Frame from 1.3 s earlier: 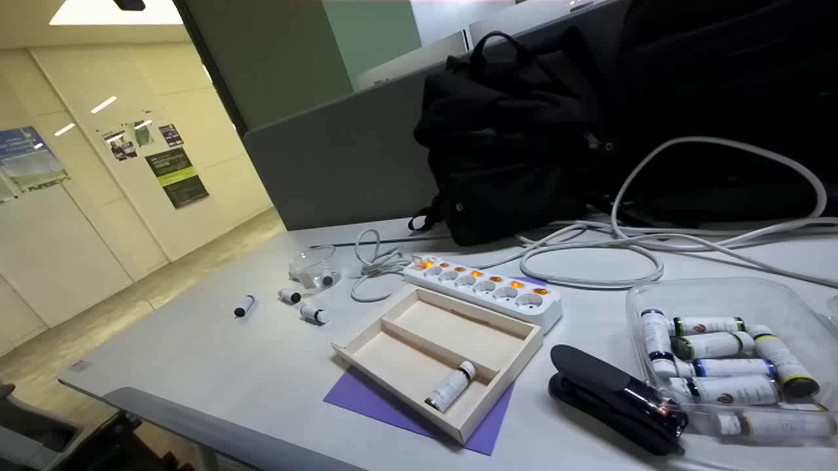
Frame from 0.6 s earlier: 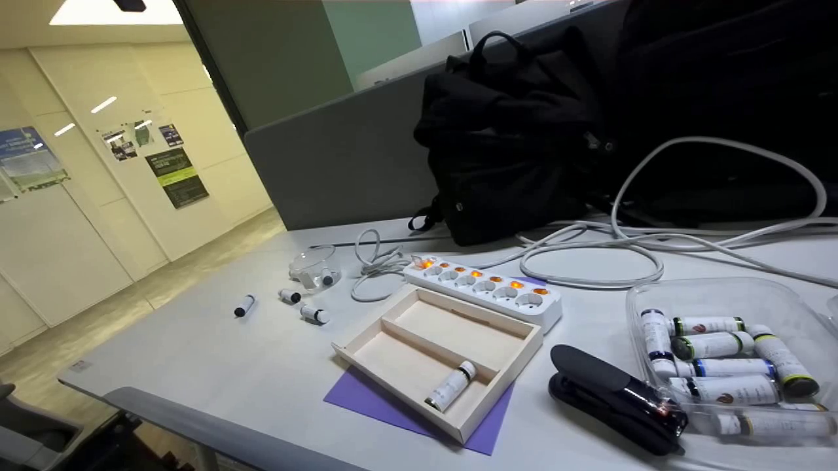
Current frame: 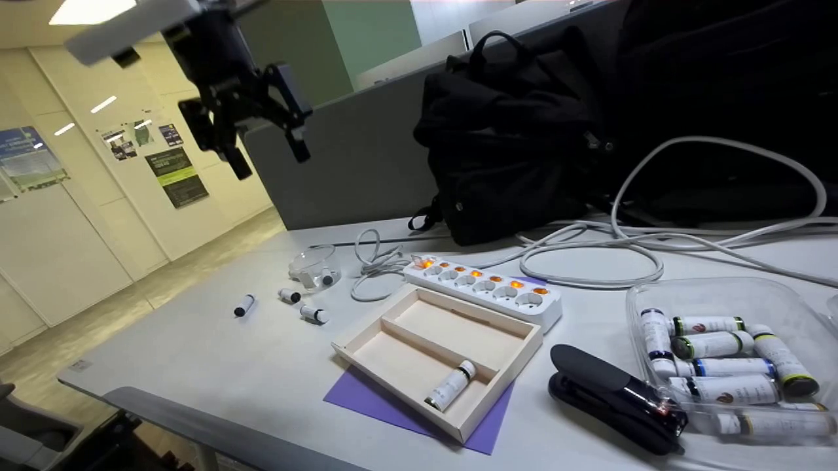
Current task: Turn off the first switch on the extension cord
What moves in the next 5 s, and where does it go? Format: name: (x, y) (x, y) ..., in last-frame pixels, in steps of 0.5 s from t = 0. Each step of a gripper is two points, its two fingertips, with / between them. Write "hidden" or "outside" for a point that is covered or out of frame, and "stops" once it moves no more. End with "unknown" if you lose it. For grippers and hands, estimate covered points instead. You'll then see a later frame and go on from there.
gripper: (304, 158)/(249, 175) (344, 222)/(322, 227) (406, 246)/(405, 246) (410, 251)/(410, 252) (423, 238)/(423, 238) (435, 249)/(435, 249) (432, 256)/(432, 256) stops

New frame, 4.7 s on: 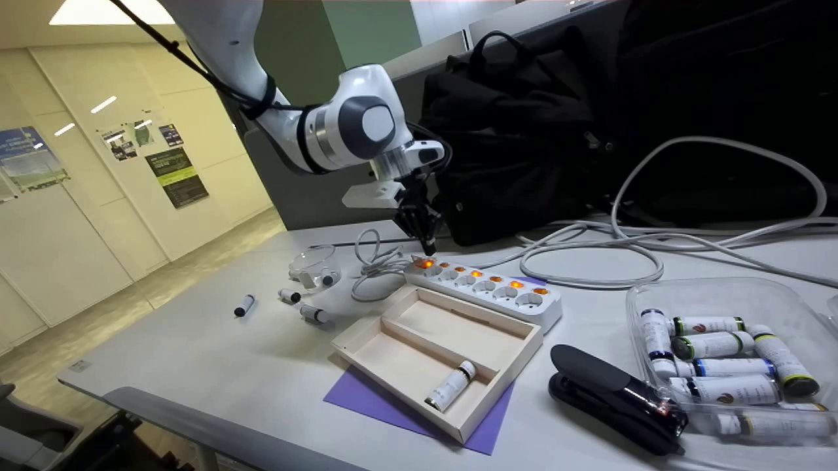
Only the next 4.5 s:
gripper: (432, 253)/(432, 253) (432, 258)/(431, 258) (432, 261)/(432, 261) (433, 262)/(432, 262) (432, 261)/(432, 261) (432, 261)/(431, 261) (431, 261)/(431, 261) (425, 261)/(425, 261) (365, 243)/(358, 246) (336, 203)/(317, 212)

